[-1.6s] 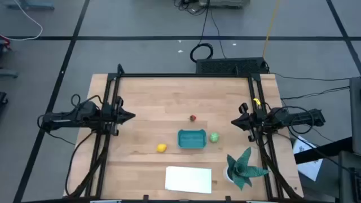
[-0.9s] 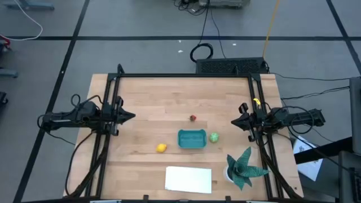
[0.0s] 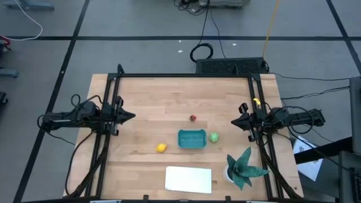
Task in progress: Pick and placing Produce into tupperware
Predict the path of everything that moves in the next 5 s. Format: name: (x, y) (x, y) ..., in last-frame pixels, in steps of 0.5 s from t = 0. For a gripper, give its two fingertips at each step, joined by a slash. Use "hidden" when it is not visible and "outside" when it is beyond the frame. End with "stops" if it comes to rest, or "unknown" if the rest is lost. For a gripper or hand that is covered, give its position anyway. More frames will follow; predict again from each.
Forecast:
robot's right gripper: (232, 122)/(232, 122) (232, 122)/(232, 122) (232, 122)/(232, 122) (232, 122)/(232, 122) (232, 122)/(232, 122) (232, 122)/(232, 122) (232, 122)/(232, 122) (232, 122)/(232, 122) (229, 119)/(229, 119) (221, 113)/(221, 113) (214, 110)/(214, 110)

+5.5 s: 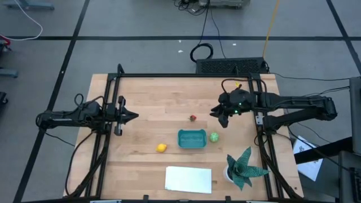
robot's right gripper: (210, 114)/(211, 111) (210, 123)/(212, 118) (214, 128)/(218, 120) (214, 130)/(218, 122) (211, 138)/(215, 129) (213, 139)/(216, 129) (214, 140)/(213, 130) (211, 140)/(214, 131) (210, 142)/(214, 133) (211, 144)/(215, 134) (213, 141)/(218, 132)

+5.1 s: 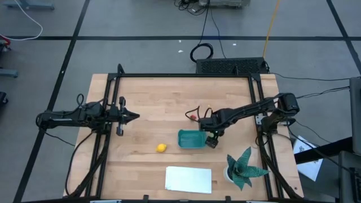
green toy cabbage: (214, 137) (214, 137) (214, 137) (214, 137) (213, 137) (211, 134) (210, 132) hidden hidden (205, 129) (200, 126)
robot's right gripper: (213, 141)/(218, 132) (211, 142)/(216, 133) (212, 143)/(217, 134) (211, 143)/(216, 134) (212, 143)/(216, 137) (211, 141)/(214, 134) (210, 138)/(213, 132) (214, 138)/(217, 132) (206, 136)/(208, 129) (204, 135)/(206, 128) (198, 131)/(199, 125)

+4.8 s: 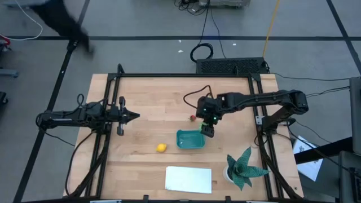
green toy cabbage: (203, 126) (195, 125) (189, 125) (185, 127) (183, 131) (182, 135) (182, 135) (183, 137) stops
robot's right gripper: (201, 132)/(202, 126) (194, 129)/(195, 123) (187, 129)/(188, 122) (184, 132)/(185, 125) (181, 136)/(181, 129) (182, 140)/(182, 132) (182, 141)/(182, 133) (183, 142)/(184, 135) stops

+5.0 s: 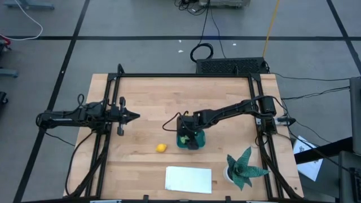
robot's right gripper: (184, 144)/(183, 136) (185, 144)/(183, 137) (186, 144)/(184, 137) (185, 145)/(184, 136) (185, 143)/(184, 134) (185, 143)/(184, 134) (183, 141)/(182, 135) (183, 139)/(183, 138) (184, 138)/(184, 138) (185, 138)/(185, 138) (183, 132)/(183, 132)

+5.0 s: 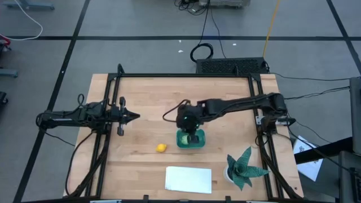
robot's left gripper: (140, 115)/(140, 116) (140, 115)/(140, 116) (140, 115)/(140, 116) (140, 115)/(140, 116) (140, 115)/(140, 116) (140, 115)/(140, 116) (140, 115)/(140, 116) (140, 115)/(140, 116) (140, 114)/(140, 115) (138, 110)/(138, 111) (134, 101)/(134, 102)
robot's right gripper: (183, 132)/(183, 132) (192, 115)/(192, 115) (207, 102)/(207, 102) (228, 95)/(228, 95) (239, 104)/(239, 104) (236, 110)/(236, 110) (232, 113)/(232, 113) stops

